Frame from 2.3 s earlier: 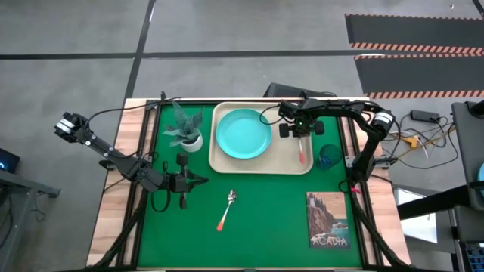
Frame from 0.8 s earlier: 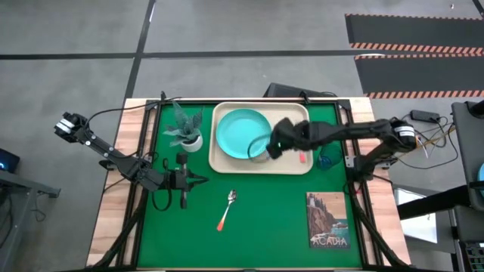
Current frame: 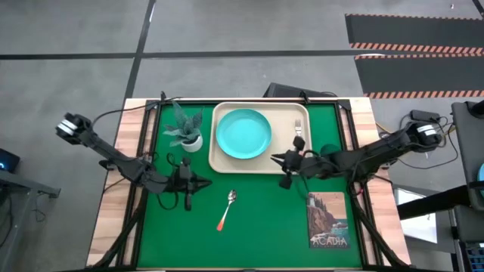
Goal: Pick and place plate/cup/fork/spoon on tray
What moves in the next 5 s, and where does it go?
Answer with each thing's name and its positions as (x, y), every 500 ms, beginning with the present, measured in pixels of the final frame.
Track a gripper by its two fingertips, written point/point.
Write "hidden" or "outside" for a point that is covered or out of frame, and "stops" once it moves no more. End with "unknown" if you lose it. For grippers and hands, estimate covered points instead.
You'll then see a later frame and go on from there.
robot's left gripper: (212, 182)/(212, 182) (222, 197)/(222, 197) (227, 202)/(227, 202) (231, 204)/(231, 204) (230, 204)/(230, 204) (234, 213)/(234, 213) (231, 213)/(231, 213) (227, 211)/(227, 211) (227, 211)/(228, 214) (228, 205)/(232, 211) (228, 202)/(232, 207)
robot's right gripper: (270, 158)/(271, 157) (277, 164)/(277, 163) (283, 164)/(283, 162) (287, 165)/(287, 163) (291, 163)/(291, 161) (301, 159)/(301, 157) stops

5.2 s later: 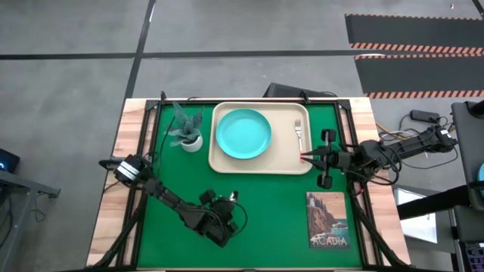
spoon with orange handle: (228, 210) (231, 209) (235, 209) (239, 196) (241, 183) (240, 173) (240, 170) (242, 168) (243, 167) (243, 162) (245, 159)
robot's left gripper: (229, 203)/(232, 206) (231, 205)/(231, 205) (242, 199)/(242, 199) (256, 196)/(256, 196) (246, 173)/(246, 173) (244, 160)/(244, 160) (244, 158)/(244, 158) (247, 158)/(247, 158) (247, 157)/(247, 157) (247, 153)/(247, 153) (249, 150)/(249, 150)
robot's right gripper: (303, 157)/(303, 155) (303, 157)/(303, 155) (303, 157)/(303, 155) (299, 158)/(299, 156) (290, 159)/(290, 158) (281, 157)/(281, 153) (280, 156)/(281, 149) (267, 163)/(268, 155) (262, 163)/(264, 155) (262, 162)/(264, 154) (263, 156)/(265, 149)

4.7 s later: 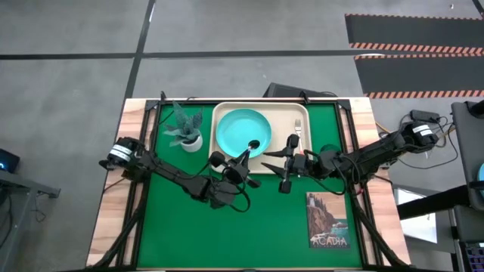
spoon with orange handle: (243, 159) (247, 159) (250, 159) (252, 159) (257, 159) (276, 158) (277, 175) (274, 177) (273, 178) (273, 181) (272, 183)
robot's left gripper: (248, 150)/(248, 150) (252, 150)/(252, 150) (258, 152)/(258, 152) (258, 151)/(258, 152) (257, 152)/(259, 154) (266, 182)/(267, 185) (268, 203)/(268, 206) (268, 193)/(268, 196) (267, 190)/(268, 198) (265, 184)/(267, 192) (264, 182)/(266, 190)
robot's right gripper: (262, 162)/(264, 154) (263, 153)/(266, 145) (259, 155)/(262, 144) (258, 146)/(258, 146) (260, 147)/(260, 147) (276, 152)/(276, 152) (274, 168)/(274, 168) (269, 171)/(269, 170) (269, 170)/(269, 170) (268, 171)/(268, 170) (268, 178)/(268, 177)

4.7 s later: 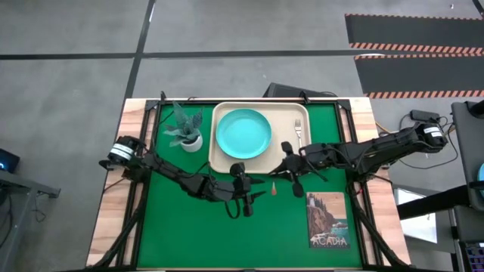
spoon with orange handle: (273, 183) (271, 184) (269, 184) (268, 182) (267, 179) (264, 173) (262, 167) (259, 163) (256, 159) stops
robot's left gripper: (264, 182)/(266, 190) (264, 181)/(266, 189) (267, 181)/(269, 189) (268, 182)/(269, 188) (266, 184)/(267, 184) (265, 176)/(265, 176) (262, 173)/(262, 173) (251, 152)/(251, 152) (253, 153)/(253, 153) (256, 157)/(256, 157) (257, 159)/(257, 159)
robot's right gripper: (269, 176)/(269, 175) (268, 177)/(267, 177) (267, 176)/(267, 176) (266, 172)/(266, 172) (266, 173)/(265, 169) (267, 166)/(267, 156) (272, 162)/(273, 153) (264, 156)/(266, 147) (252, 154)/(254, 147) (252, 150)/(253, 147) (252, 151)/(252, 150)

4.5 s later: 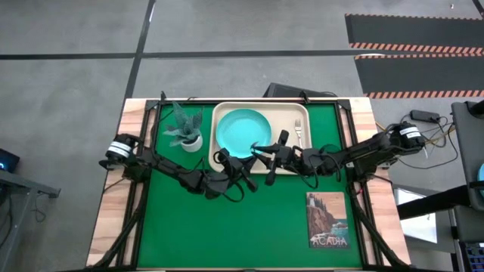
spoon with orange handle: (253, 156) (254, 156) (256, 157) (260, 154) (270, 142) (276, 133) (281, 124) (281, 129) (282, 134) (282, 138) (281, 139)
robot's left gripper: (256, 157)/(256, 157) (257, 159)/(257, 159) (258, 160)/(258, 160) (257, 160)/(257, 160) (248, 171)/(248, 172) (226, 185)/(226, 186) (220, 181)/(220, 182) (219, 185)/(219, 186) stops
robot's right gripper: (252, 150)/(253, 147) (252, 151)/(252, 150) (255, 152)/(255, 152) (256, 151)/(256, 151) (267, 143)/(267, 143) (269, 127)/(269, 127) (279, 125)/(279, 125) (281, 136)/(281, 136) (279, 138)/(279, 138) stops

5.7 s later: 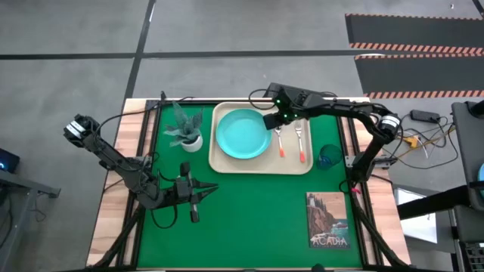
robot's right gripper: (273, 122)/(274, 121) (276, 125)/(276, 125) (275, 127)/(275, 127) (276, 129)/(276, 129) (276, 128)/(276, 128) (276, 129)/(276, 129) (278, 129)/(278, 129) (279, 124)/(279, 124) (293, 129)/(293, 129) (297, 128)/(297, 128) (291, 127)/(291, 127)

